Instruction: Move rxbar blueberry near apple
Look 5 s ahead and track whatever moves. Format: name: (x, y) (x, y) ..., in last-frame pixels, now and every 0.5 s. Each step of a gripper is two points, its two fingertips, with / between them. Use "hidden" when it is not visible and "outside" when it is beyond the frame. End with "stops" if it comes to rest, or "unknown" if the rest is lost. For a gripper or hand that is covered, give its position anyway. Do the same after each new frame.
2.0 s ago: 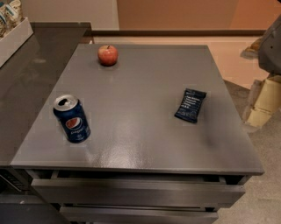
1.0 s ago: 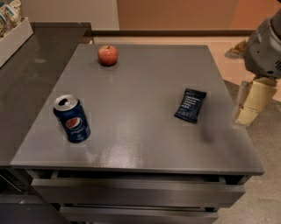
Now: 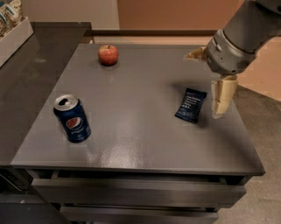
dark blue RXBAR snack bar: (191, 105) (191, 105) (191, 105) (191, 105) (191, 105) (191, 105) (191, 105) (191, 106) (192, 106) (190, 100) (185, 90)
robot gripper with beige fingers: (185, 58)/(216, 117) (172, 61)/(212, 111) (163, 67)/(210, 109) (165, 72)/(215, 109) (168, 77)/(218, 111) (169, 83)/(219, 116) (169, 89)/(219, 121) (174, 96)/(211, 120) (180, 101)/(202, 115) (182, 97)/(196, 109) (177, 85)/(188, 98)

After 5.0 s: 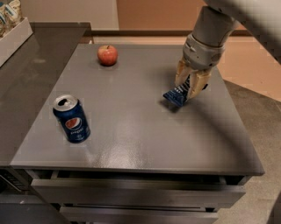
dark blue RXBAR snack bar: (185, 90) (174, 82) (159, 79) (146, 76) (133, 71) (128, 68) (126, 67) (128, 67) (132, 64) (133, 63) (133, 61)
robot gripper with beige fingers: (177, 85)/(188, 98) (167, 76)/(177, 89) (154, 72)/(162, 85) (141, 69)/(148, 83) (129, 64)/(135, 77) (125, 61)/(131, 75) (122, 60)/(128, 73) (124, 61)/(130, 74) (127, 59)/(133, 71) (129, 57)/(135, 70) (129, 56)/(135, 68)

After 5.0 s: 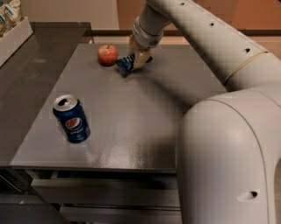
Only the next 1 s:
robot gripper with beige fingers: (129, 56)/(135, 68) (127, 53)/(133, 66) (124, 48)/(131, 65)

